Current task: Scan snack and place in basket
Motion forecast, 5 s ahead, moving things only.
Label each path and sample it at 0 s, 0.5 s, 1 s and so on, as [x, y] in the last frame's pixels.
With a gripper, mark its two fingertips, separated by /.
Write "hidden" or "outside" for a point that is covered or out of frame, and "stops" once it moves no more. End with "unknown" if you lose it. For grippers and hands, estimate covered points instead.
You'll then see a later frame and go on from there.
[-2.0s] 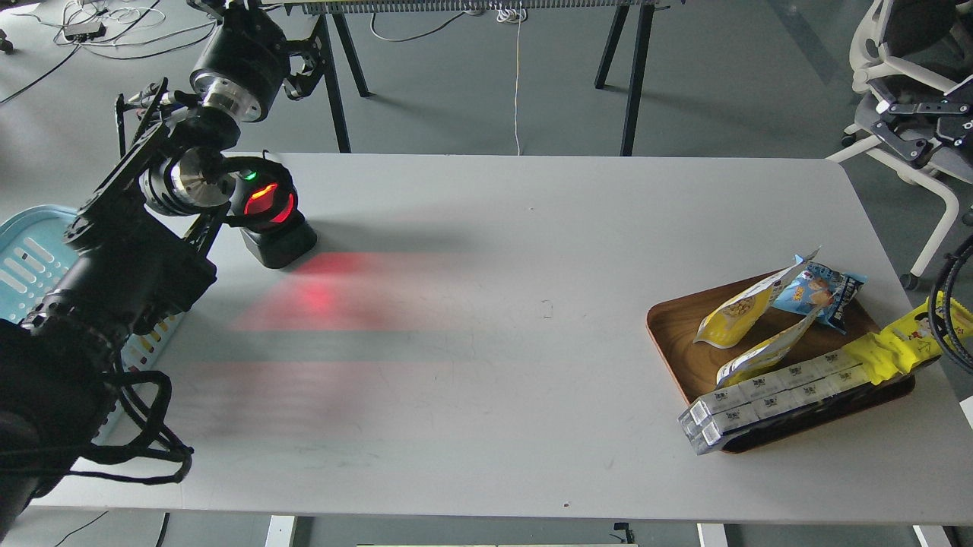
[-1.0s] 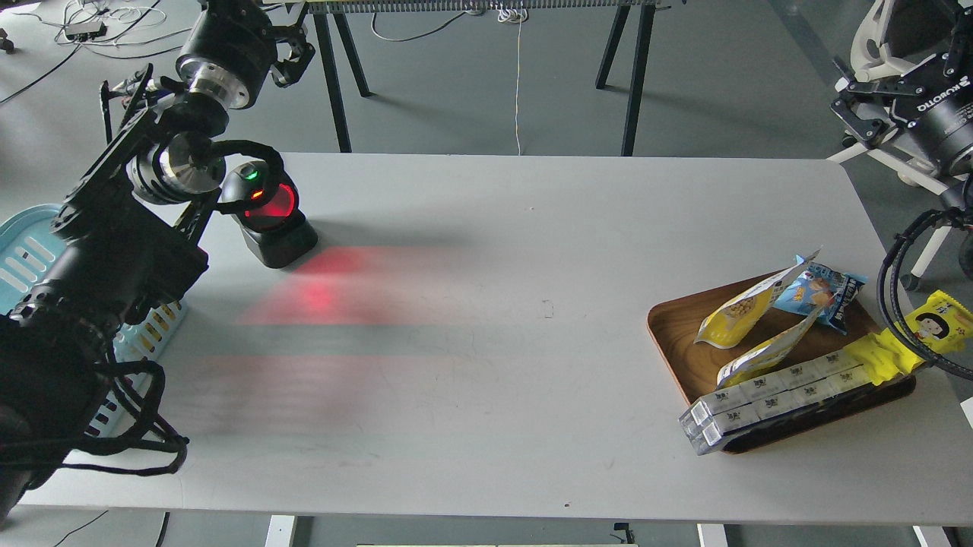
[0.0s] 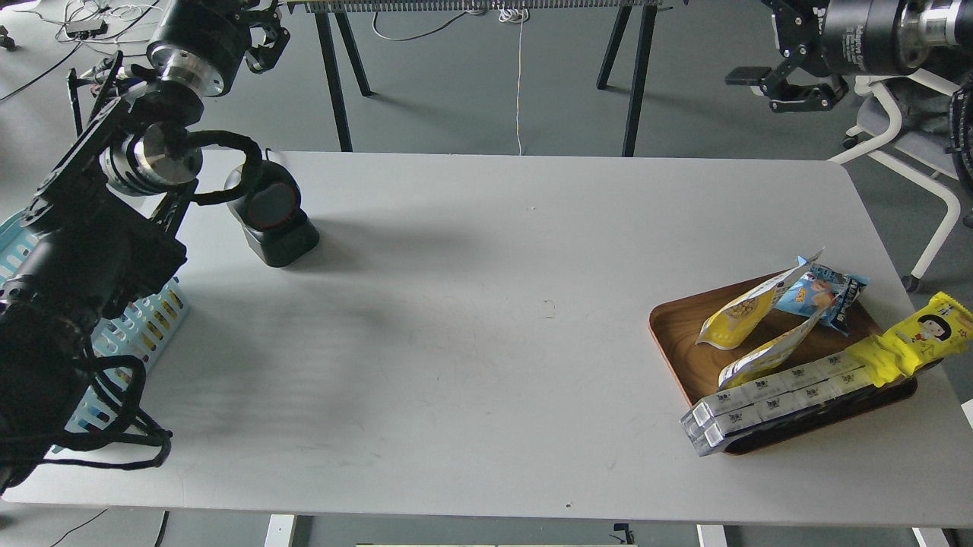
yellow and white snack pouch: [748, 307] [748, 307] [746, 307] [745, 302] [749, 308] [750, 308] [750, 308] [749, 309] [746, 311] [742, 253] [737, 177]
robot's right gripper: outside/[737, 82] [773, 158]/[802, 234] [755, 217]/[779, 285] [758, 227]/[780, 287] [776, 197]/[796, 261] [798, 203]/[818, 267] [801, 231]/[823, 290] [779, 244]/[797, 289] [761, 279]/[765, 288] [762, 273]/[763, 273] [779, 183]/[779, 183]

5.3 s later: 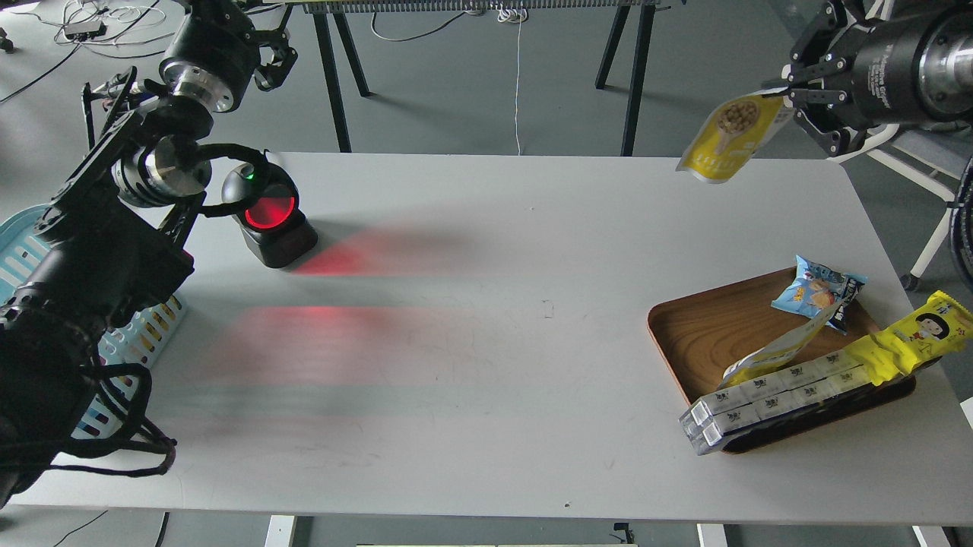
yellow and white snack pouch: [734, 134] [574, 172] [421, 261] [412, 274] [421, 278] [422, 272] [420, 264] stops
robot's left gripper: outside/[295, 27] outside/[296, 44] outside/[294, 44] outside/[293, 45] outside/[278, 50] outside/[279, 51] outside/[272, 46] outside [285, 34]/[238, 47] [419, 204]/[373, 147] [445, 240]/[405, 193]
robot's right gripper: [769, 89]/[769, 90] [562, 121]/[562, 121] [441, 227]/[441, 227] [434, 243]/[435, 243] [441, 265]/[443, 272] [438, 216]/[454, 277] [450, 160]/[462, 229] [668, 20]/[642, 96] [854, 61]/[784, 113] [859, 74]/[787, 125] [864, 78]/[792, 128]

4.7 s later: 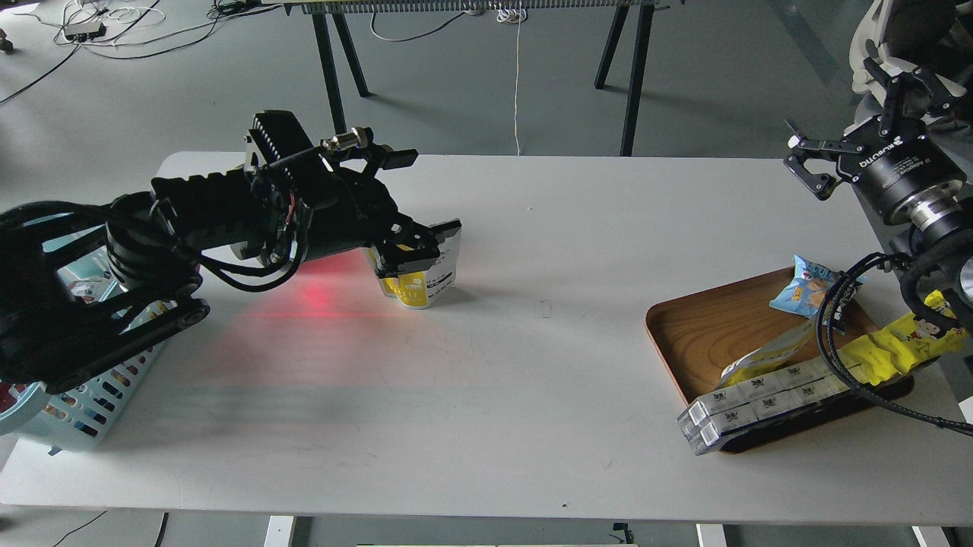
yellow and white snack pouch: [418, 263] [418, 263] [417, 264] [395, 249] [359, 275] [376, 258] [393, 241] [407, 222] [402, 234] [367, 264] [377, 221]
robot's left gripper: [449, 226]/[407, 168] [434, 240]/[422, 227] [421, 247]/[421, 247] [400, 223]/[400, 223] [362, 252]/[362, 252] [359, 213]/[359, 213] [376, 228]/[376, 228] [400, 197]/[400, 197] [400, 209]/[400, 209] [373, 239]/[373, 239] [384, 196]/[384, 196]
robot's right gripper: [859, 74]/[787, 125] [865, 81]/[793, 130] [861, 83]/[789, 132] [855, 95]/[785, 142] [847, 97]/[778, 143] [846, 98]/[777, 144] stops

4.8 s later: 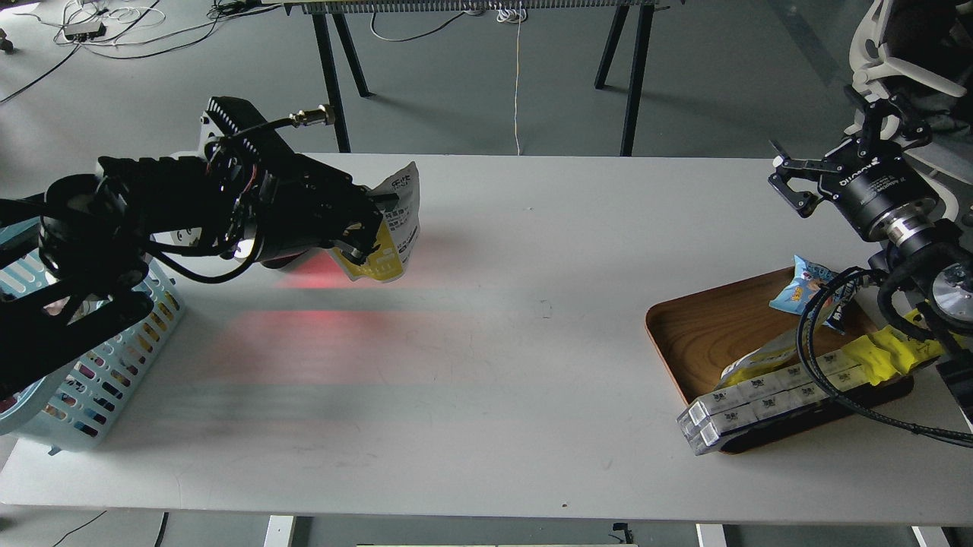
yellow and white snack pouch: [379, 226] [374, 210] [368, 211] [359, 229] [324, 258] [336, 254] [277, 173] [98, 132] [27, 274] [9, 344] [12, 354]
robot's left gripper: [383, 203]/[383, 203] [376, 184]/[376, 184] [371, 184]/[371, 184] [366, 206]/[366, 206] [324, 234]/[324, 234] [354, 237]/[354, 237] [264, 131]/[264, 131] [77, 96]/[77, 96] outside outside outside

